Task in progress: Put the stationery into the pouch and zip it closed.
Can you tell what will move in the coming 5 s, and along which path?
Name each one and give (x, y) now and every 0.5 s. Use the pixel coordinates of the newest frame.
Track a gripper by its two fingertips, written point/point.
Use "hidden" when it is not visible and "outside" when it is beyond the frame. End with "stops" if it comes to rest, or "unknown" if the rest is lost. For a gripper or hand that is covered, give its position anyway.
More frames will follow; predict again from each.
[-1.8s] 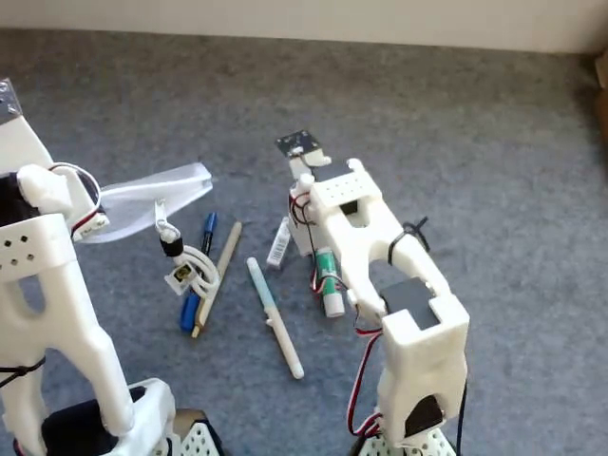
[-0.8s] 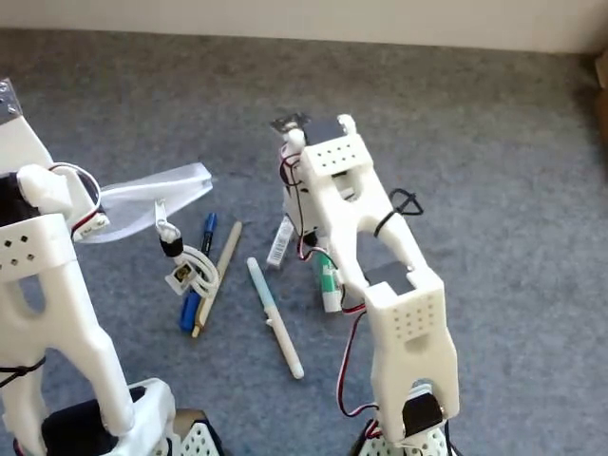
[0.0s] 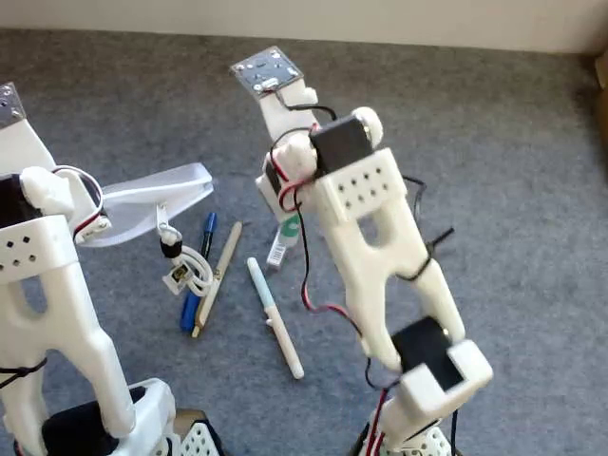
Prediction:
green and white glue stick: (287, 217) hidden hidden (127, 194) hidden hidden (144, 234) (145, 235) hidden hidden hidden
right gripper: (275, 210)/(297, 202) (230, 216)/(251, 204) (175, 195)/(198, 183) (93, 174)/(118, 160) (83, 178)/(106, 165) (116, 222)/(134, 203) (136, 249)/(152, 226) (137, 250)/(163, 212) (147, 248)/(190, 186) (190, 232)/(237, 176) (255, 217)/(304, 185)

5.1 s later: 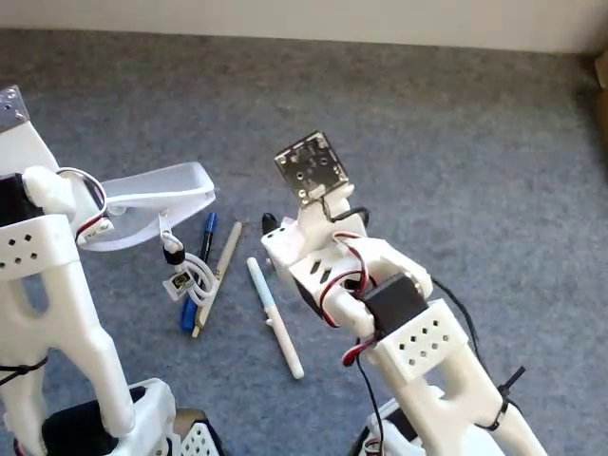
small white eraser with barcode: (280, 243) (280, 243) (280, 243) (280, 243) (280, 243) (280, 243) (280, 243) (281, 245) (284, 248) (289, 253) (293, 258)
right gripper: (267, 214)/(317, 187) (270, 216)/(319, 191) (277, 228)/(323, 207) (280, 238)/(324, 219) (269, 225)/(314, 221) (261, 222)/(304, 225) (267, 231)/(306, 233) (273, 240)/(306, 240) (277, 243)/(300, 243) (283, 246)/(301, 245) (284, 249)/(301, 245)

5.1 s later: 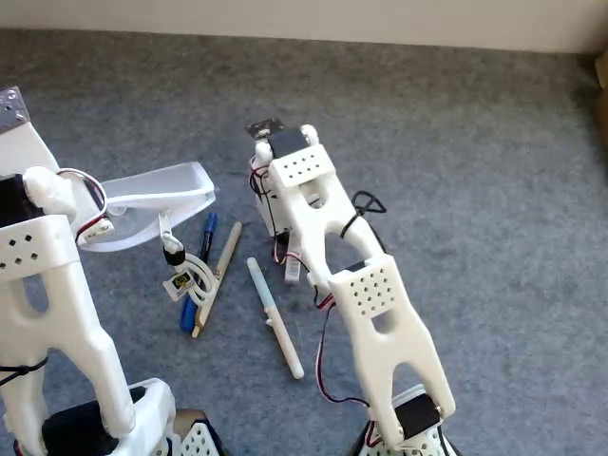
small white eraser with barcode: (294, 258) (295, 263) (297, 267) (291, 260) (274, 234) (245, 220) (199, 224) (162, 223) (141, 214) (139, 209) (134, 232)
right gripper: (284, 249)/(301, 245) (286, 253)/(303, 248) (287, 256)/(306, 251) (279, 249)/(298, 242) (259, 224)/(276, 215) (227, 214)/(244, 201) (180, 223)/(195, 204) (142, 224)/(157, 203) (120, 215)/(133, 195) (118, 212)/(133, 188) (112, 232)/(121, 212)

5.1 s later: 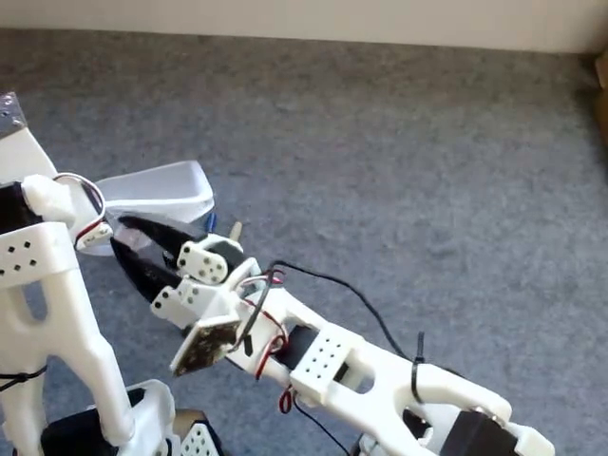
small white eraser with barcode: (133, 237) (137, 258) hidden hidden hidden hidden hidden hidden hidden hidden hidden
right gripper: (110, 237)/(118, 219) (120, 260)/(124, 243) (141, 251)/(154, 220) (179, 259)/(198, 225) (228, 278)/(252, 249) (241, 302)/(265, 275) (254, 292)/(279, 269) (267, 282)/(293, 264) (279, 272)/(307, 259) (272, 279)/(301, 264) (265, 286)/(295, 268)

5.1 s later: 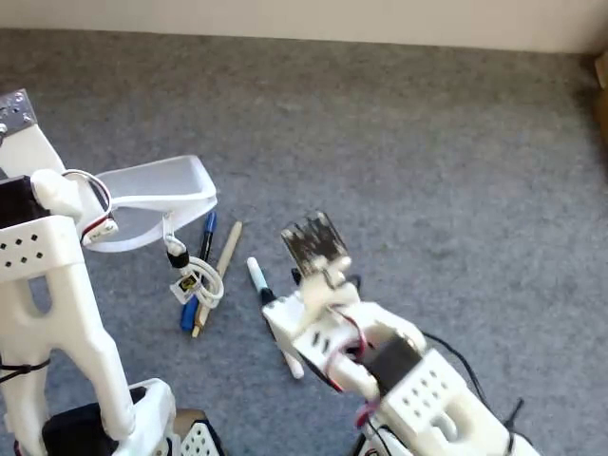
white and pale blue pen: (275, 318) (275, 318) (275, 318) (279, 322) (289, 332) (289, 328) (283, 316) (278, 304) (232, 241) (192, 158) (183, 135)
right gripper: (263, 288)/(294, 269) (259, 294)/(289, 276) (256, 300)/(284, 283) (257, 304)/(281, 290) (264, 305)/(280, 295) (266, 295)/(278, 286) (263, 276)/(277, 268) (261, 257)/(276, 250) (219, 193)/(240, 187) (193, 116)/(219, 108) (189, 102)/(220, 93)

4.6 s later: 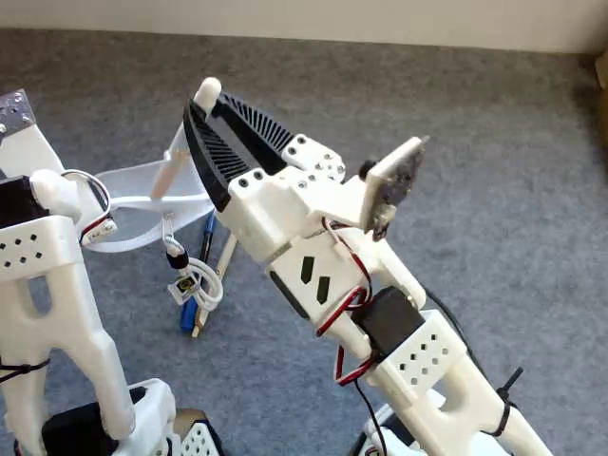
white and pale blue pen: (184, 141) (182, 133) (163, 151) (151, 156) (141, 151) (131, 147) (129, 144) (150, 160) (163, 175) hidden hidden
translucent mesh zipper pouch: (146, 203) (145, 192) (149, 184) (153, 179) (155, 179) (155, 179) (156, 179) (154, 179) (152, 180) (125, 190) (99, 199)
left gripper: (94, 216)/(100, 210) (93, 204)/(99, 199) (92, 184)/(97, 178) (94, 176)/(100, 171) (96, 177)/(102, 171) (97, 177)/(103, 171) (98, 177)/(104, 171) (95, 177)/(101, 172) (93, 178)/(98, 172) (61, 185)/(66, 179) (29, 192)/(35, 186)
right gripper: (189, 101)/(217, 92) (189, 103)/(220, 93) (164, 130)/(193, 118) (140, 142)/(164, 128) (121, 137)/(143, 123) (105, 128)/(127, 113) (94, 127)/(115, 110) (112, 148)/(131, 122) (108, 155)/(135, 117) (98, 181)/(122, 141) (91, 207)/(109, 166)

